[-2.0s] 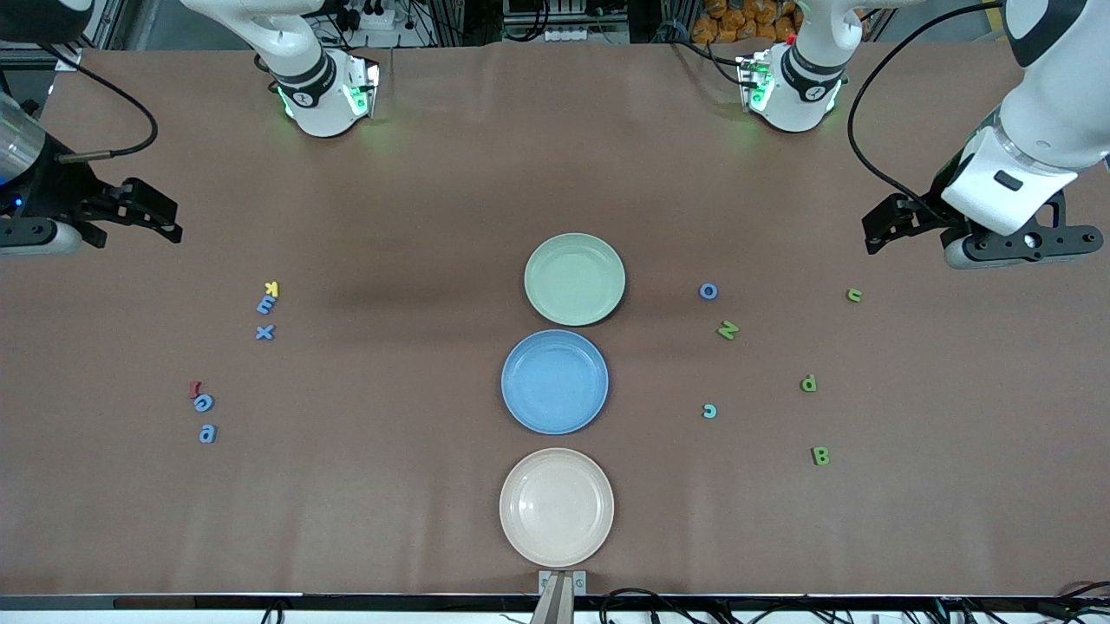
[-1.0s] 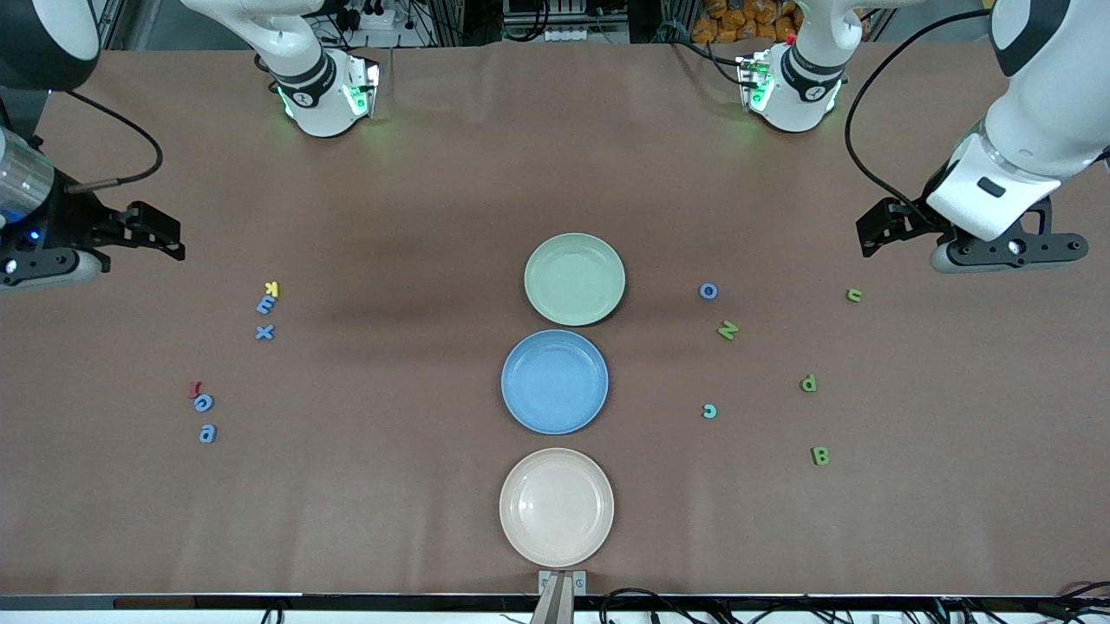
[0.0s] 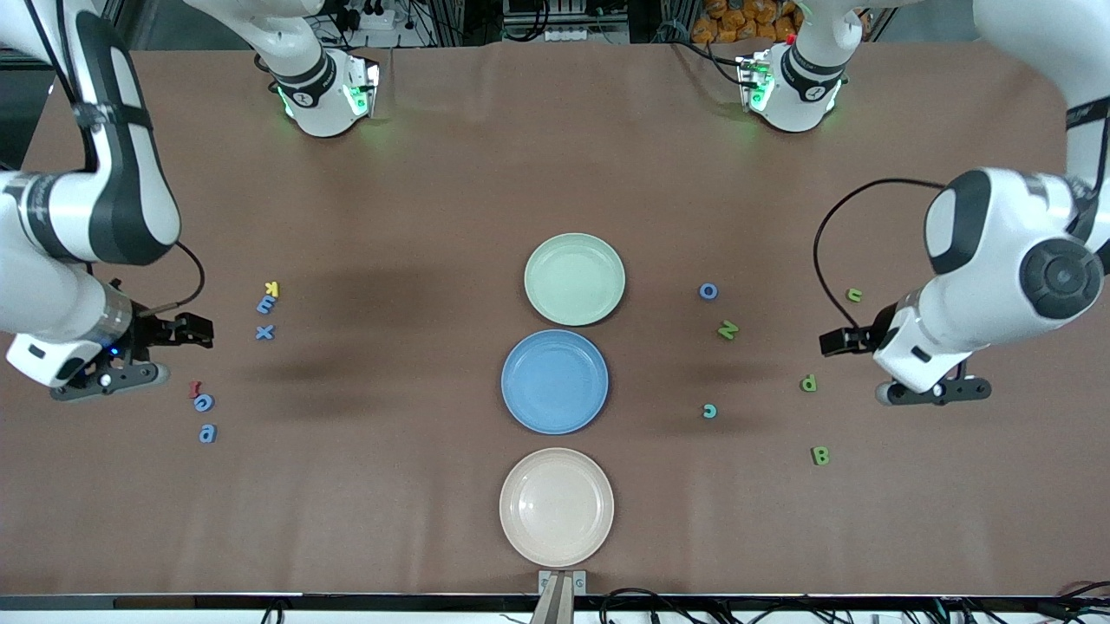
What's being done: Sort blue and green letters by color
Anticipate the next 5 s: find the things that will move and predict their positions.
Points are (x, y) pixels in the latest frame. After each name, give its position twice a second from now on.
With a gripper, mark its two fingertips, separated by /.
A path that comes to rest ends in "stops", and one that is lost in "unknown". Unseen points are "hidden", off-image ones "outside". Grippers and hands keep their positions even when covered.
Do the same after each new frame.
blue letter G: (203, 402) (203, 402) (203, 402) (203, 402) (203, 402) (203, 402) (203, 402) (203, 402) (203, 402) (203, 404) (233, 399)
robot's left gripper: (828, 350)/(884, 346) (811, 384)/(861, 379) (809, 385)/(855, 379) (799, 379)/(843, 374) (798, 378)/(843, 373) (798, 380)/(843, 375) (797, 380)/(842, 375) (795, 380)/(840, 375) (796, 383)/(840, 378) (805, 386)/(819, 385) (811, 399)/(825, 398)
robot's right gripper: (148, 354)/(206, 341) (159, 394)/(207, 368) (161, 411)/(200, 377) (174, 411)/(202, 383) (175, 410)/(201, 385) (178, 408)/(203, 383) (180, 410)/(205, 384) (182, 411)/(207, 385) (188, 413)/(212, 389) (193, 409)/(206, 396) (223, 405)/(236, 392)

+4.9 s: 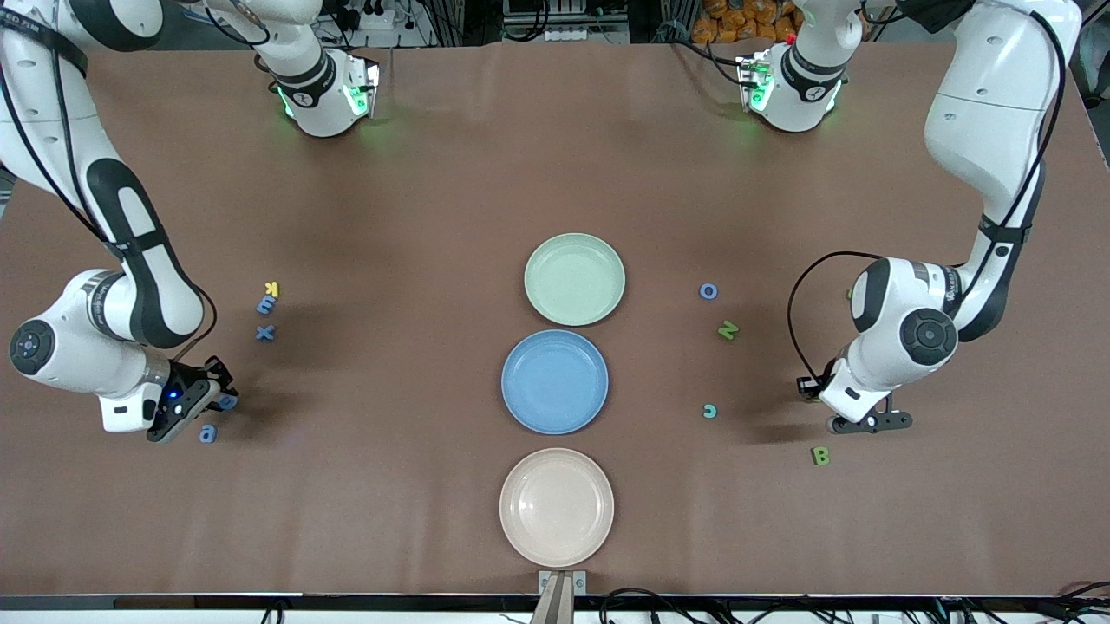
blue letter G: (227, 400) (272, 387) (364, 366) (463, 347) (513, 346) (523, 361) (519, 381) stops
robot's left gripper: (809, 396)/(823, 394) (814, 394)/(829, 393) (743, 370)/(758, 368) (664, 329)/(678, 326) (595, 282)/(609, 279) (579, 278)/(614, 269) (651, 337)/(695, 321) (714, 367)/(759, 350) (747, 356)/(792, 341) (789, 325)/(836, 318) (821, 306)/(868, 312)
robot's right gripper: (218, 406)/(231, 392) (269, 388)/(283, 377) (359, 365)/(375, 358) (452, 344)/(469, 341) (503, 345)/(521, 344) (512, 354)/(532, 355) (487, 358)/(526, 361) (358, 336)/(406, 328) (237, 300)/(284, 292) (228, 308)/(270, 303) (235, 322)/(272, 317)

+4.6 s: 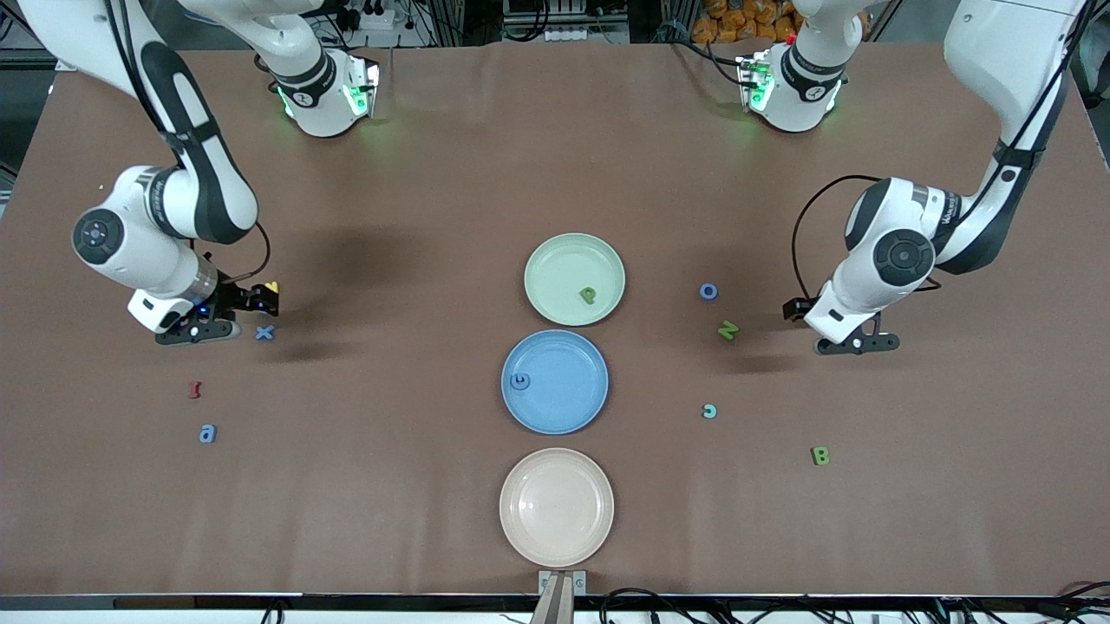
blue letter X: (264, 333) (264, 333) (264, 333) hidden hidden hidden hidden hidden hidden (546, 369) (546, 369)
robot's left gripper: (795, 319)/(843, 315) (831, 302)/(878, 313) (829, 289)/(872, 309) (843, 284)/(885, 304) (840, 285)/(882, 305) (839, 286)/(880, 306) (853, 296)/(871, 305) (849, 298)/(864, 305) (837, 311)/(850, 316) (804, 332)/(818, 334) (734, 342)/(747, 342)
robot's right gripper: (233, 316)/(273, 310) (238, 323)/(272, 318) (245, 329)/(272, 325) (248, 335)/(272, 332) (256, 335)/(271, 332) (318, 349)/(334, 348) (429, 345)/(445, 351) (483, 359)/(496, 369) (536, 352)/(549, 364) (517, 350)/(548, 381) (413, 335)/(457, 355)

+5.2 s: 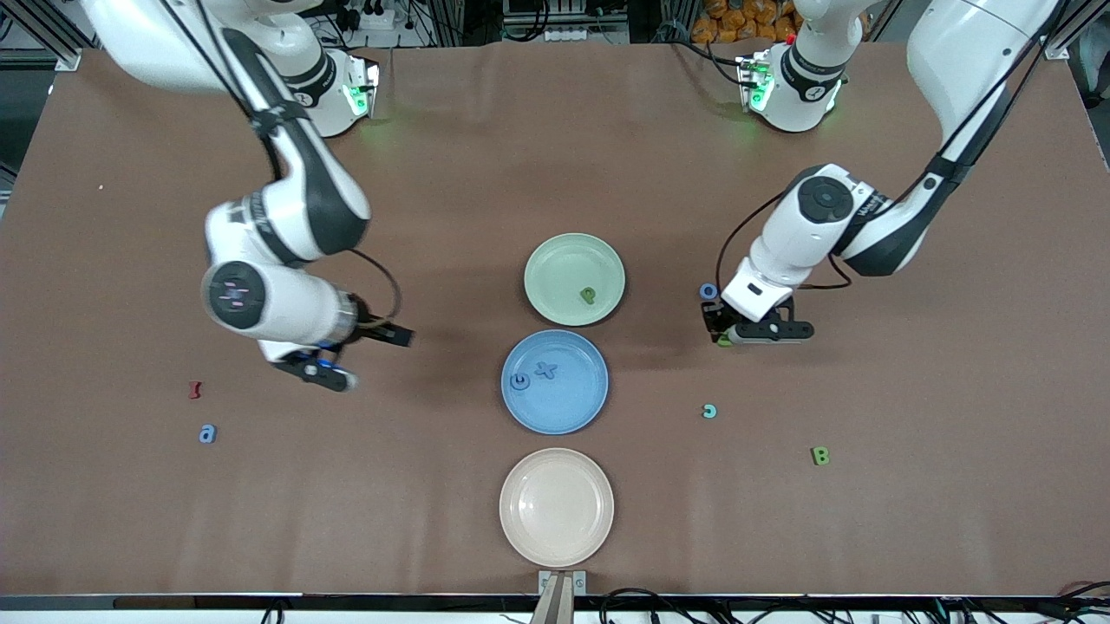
blue letter E: hidden hidden (265, 305) (265, 305) (265, 305) (270, 308) (281, 317) (320, 329) (430, 348) (516, 367) (538, 383)
green letter u: (721, 338) (662, 315) (602, 291) (581, 283) (571, 280) stops
robot's left gripper: (712, 339)/(725, 339) (641, 319)/(654, 318) (593, 292)/(606, 291) (549, 265)/(563, 264) (552, 272)/(595, 266) (635, 331)/(678, 317) (686, 344)/(722, 320) (706, 335)/(738, 309) (704, 336)/(733, 308) (714, 341)/(742, 312) (719, 344)/(746, 316)
robot's right gripper: (355, 318)/(401, 335) (229, 301)/(271, 316) (230, 288)/(255, 296) (251, 290)/(270, 296) (256, 297)/(274, 302) (258, 301)/(270, 304) (263, 304)/(273, 306) (310, 328)/(321, 331) (431, 345)/(441, 353) (523, 361)/(530, 371) (529, 362)/(546, 388)

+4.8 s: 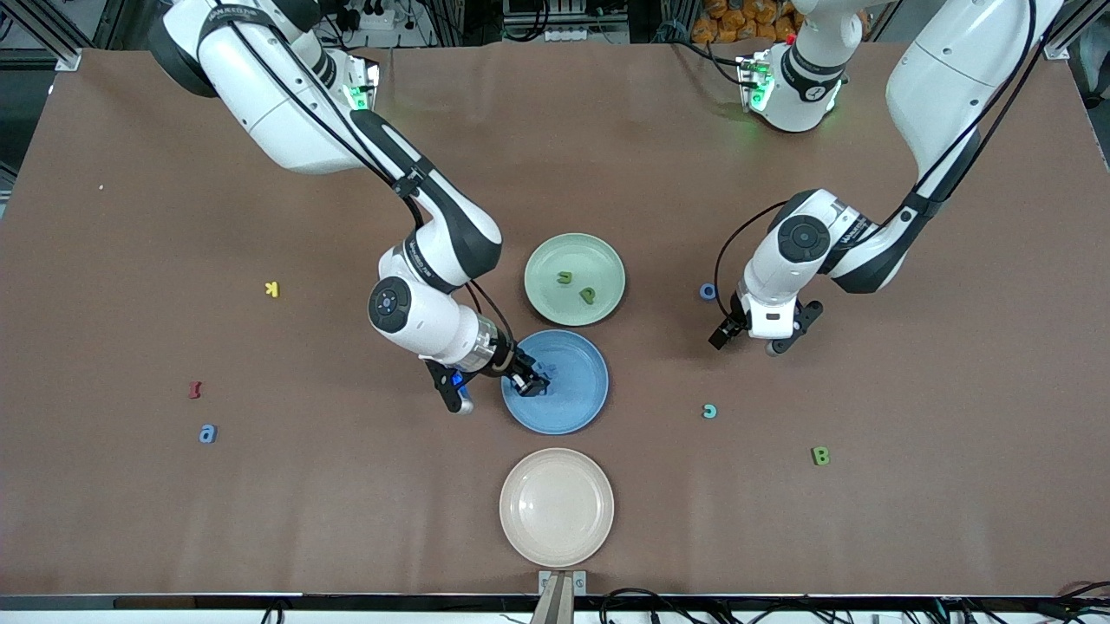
blue lowercase letter g: (206, 433) (206, 433) (206, 433) (206, 433) (206, 433) (206, 433) (206, 433) (206, 433) (209, 431) (224, 428) (285, 425)
green letter N: (728, 329) hidden hidden hidden hidden hidden hidden (582, 297) stops
robot's left gripper: (718, 344)/(746, 315) (716, 346)/(744, 317) (712, 347)/(739, 319) (718, 344)/(730, 332) (723, 350)/(733, 340) (688, 356)/(699, 346) (632, 336)/(643, 326) (570, 301)/(582, 293) (556, 297)/(586, 279) (628, 371)/(661, 343) (683, 393)/(722, 373)
robot's right gripper: (533, 364)/(545, 383) (498, 362)/(525, 396) (300, 376)/(344, 387) (195, 402)/(239, 380) (188, 434)/(221, 393) (190, 438)/(220, 397) (189, 450)/(220, 411) (193, 445)/(219, 414) (202, 440)/(218, 421) (213, 430)/(226, 418) (272, 431)/(287, 422)

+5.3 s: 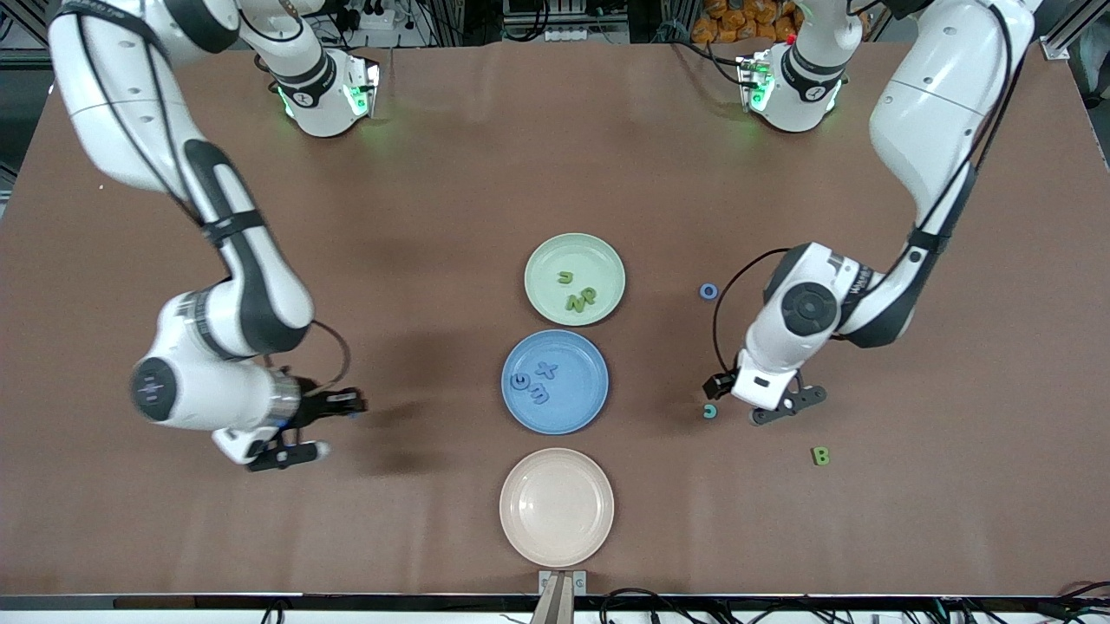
blue lowercase letter g: (352, 411) (424, 396) (496, 380) (565, 366) stops
robot's left gripper: (718, 395)/(760, 379) (759, 396)/(808, 391) (803, 411)/(854, 414) (816, 427)/(866, 433) (801, 447)/(850, 454) (792, 454)/(841, 462) (798, 454)/(848, 462) (804, 451)/(852, 457) (805, 451)/(853, 456) (814, 457)/(833, 458) (815, 458)/(829, 458)
robot's right gripper: (351, 407)/(368, 404) (459, 375)/(476, 378) (536, 360)/(552, 365) (542, 360)/(570, 371) (506, 361)/(551, 374) (403, 344)/(459, 345) (230, 307)/(295, 299) (142, 308)/(210, 299) (86, 278)/(159, 270) (75, 273)/(145, 266) (77, 278)/(146, 272)

